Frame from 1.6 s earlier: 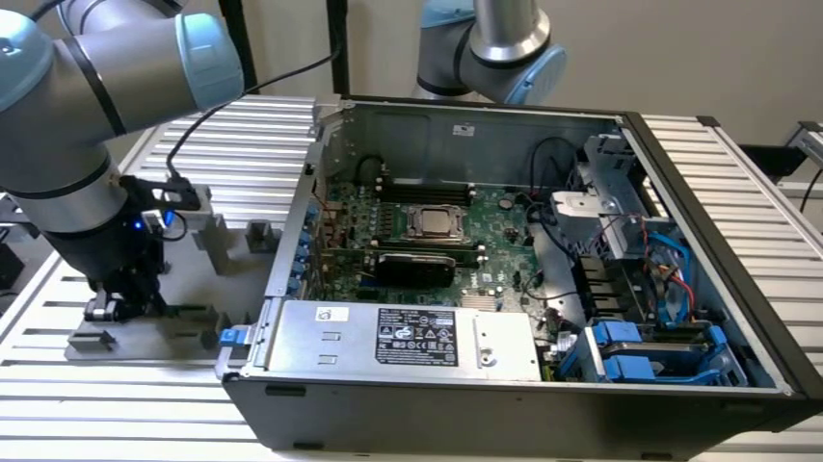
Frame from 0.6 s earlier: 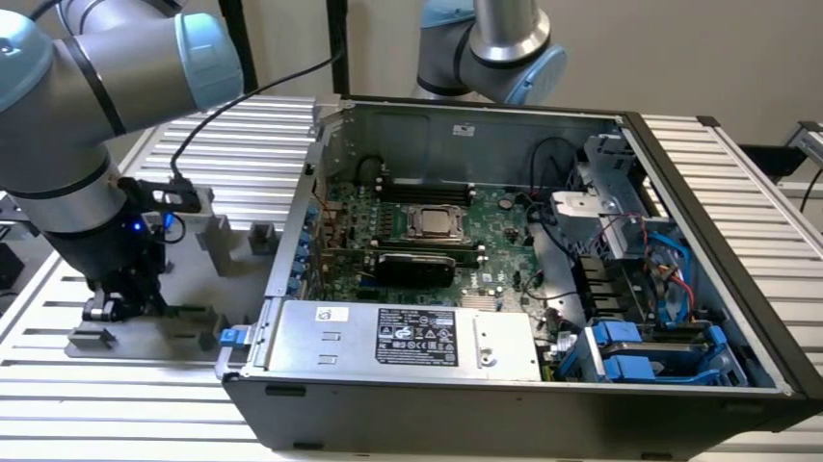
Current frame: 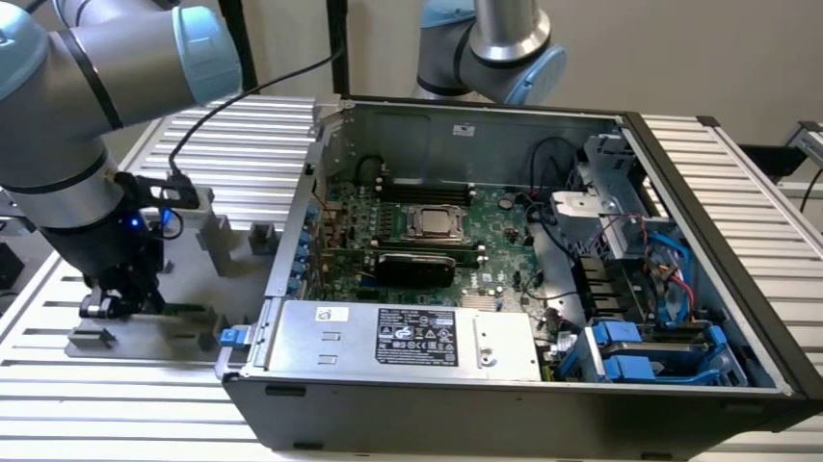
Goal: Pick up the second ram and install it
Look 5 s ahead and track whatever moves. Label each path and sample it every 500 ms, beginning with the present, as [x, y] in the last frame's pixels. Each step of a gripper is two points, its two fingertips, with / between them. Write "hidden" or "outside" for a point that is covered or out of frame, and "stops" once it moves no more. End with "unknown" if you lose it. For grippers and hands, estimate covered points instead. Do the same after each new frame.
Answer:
green RAM stick: [147, 307] [141, 300] [135, 291] [128, 279] [122, 267] [121, 253] [126, 240] [139, 227] [152, 213] [167, 201] [193, 195]
gripper: [154, 307]/[153, 310] [149, 299]/[148, 302] [141, 288]/[140, 291] [133, 276]/[131, 278] [126, 263]/[124, 266] [124, 249]/[123, 252] [130, 234]/[129, 236] [140, 217]/[139, 220] [159, 205]/[158, 208] [181, 196]/[179, 199] [204, 190]/[203, 192]

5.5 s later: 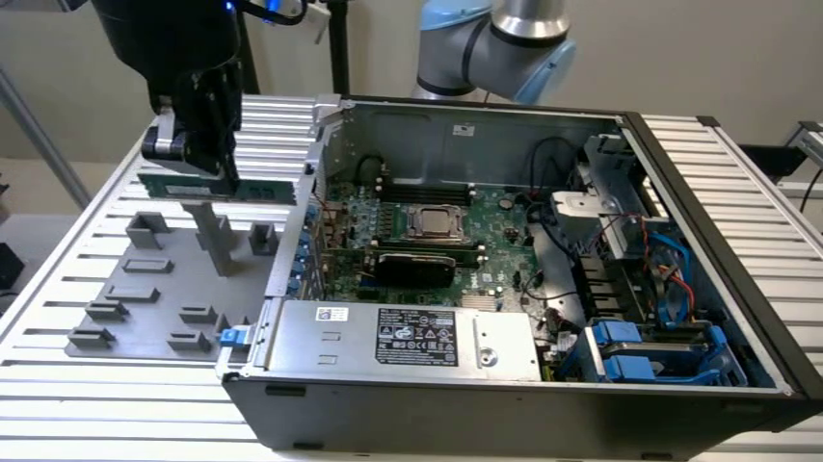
green RAM stick: [219, 189] [242, 188] [266, 188] [291, 187] [318, 187] [348, 186] [371, 184] [391, 180] [404, 175] [417, 171] [427, 167]
gripper: [229, 186]/[228, 189] [255, 185]/[254, 188] [281, 185]/[281, 188] [307, 185]/[307, 188] [333, 185]/[333, 188] [359, 185]/[358, 187] [384, 182]/[383, 185] [401, 178]/[401, 180] [415, 173]/[415, 175] [426, 168]/[426, 170] [436, 164]/[436, 166]

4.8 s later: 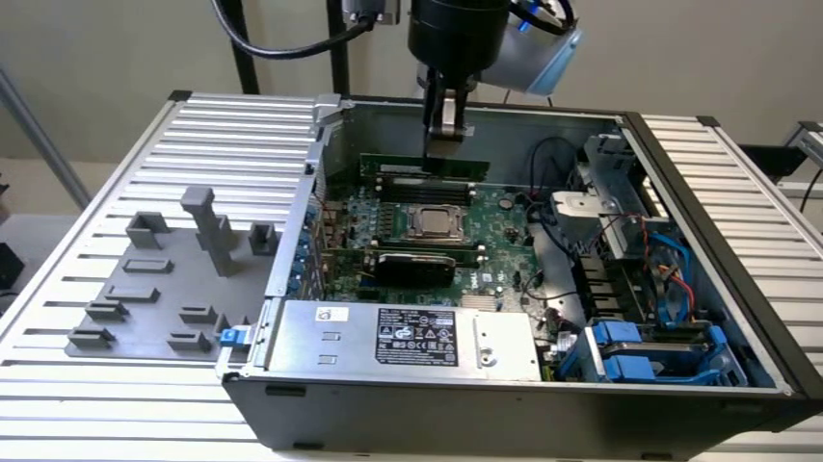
green RAM stick: [424, 168] [432, 166] [440, 164] [440, 164] [441, 163] [438, 165] [435, 168] [431, 170] [428, 175] [427, 181] [427, 186]
gripper: [432, 166]/[432, 168] [441, 163]/[441, 165] [447, 162]/[447, 164] [447, 161]/[447, 163] [447, 161]/[447, 163] [447, 161]/[447, 163] [446, 164]/[446, 166] [437, 169]/[437, 171] [434, 174]/[434, 176] [434, 180]/[434, 181] [433, 185]/[433, 187]

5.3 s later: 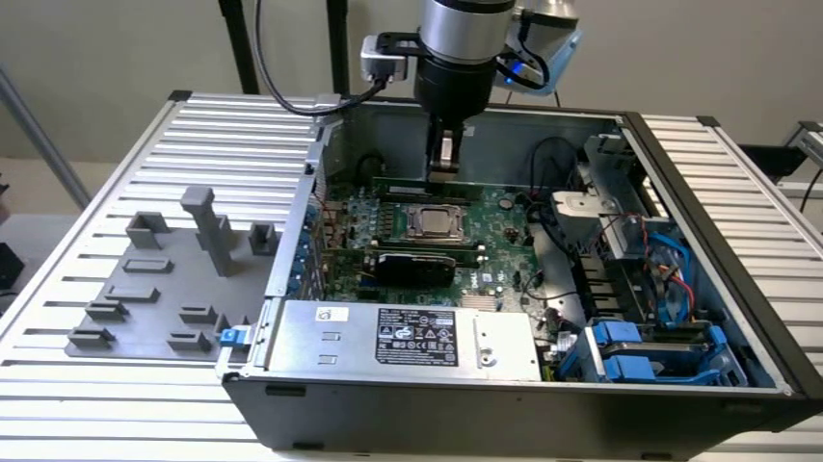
green RAM stick: [427, 189] [428, 195] [428, 201] [428, 206] [428, 212] [428, 217] [427, 222] [427, 227] [427, 231] stops
gripper: [433, 189]/[433, 191] [434, 194]/[434, 196] [434, 200]/[434, 202] [433, 205]/[433, 207] [432, 211]/[432, 213] [432, 216]/[432, 218] [431, 221]/[431, 223] [431, 225]/[431, 227] [432, 230]/[432, 232] stops

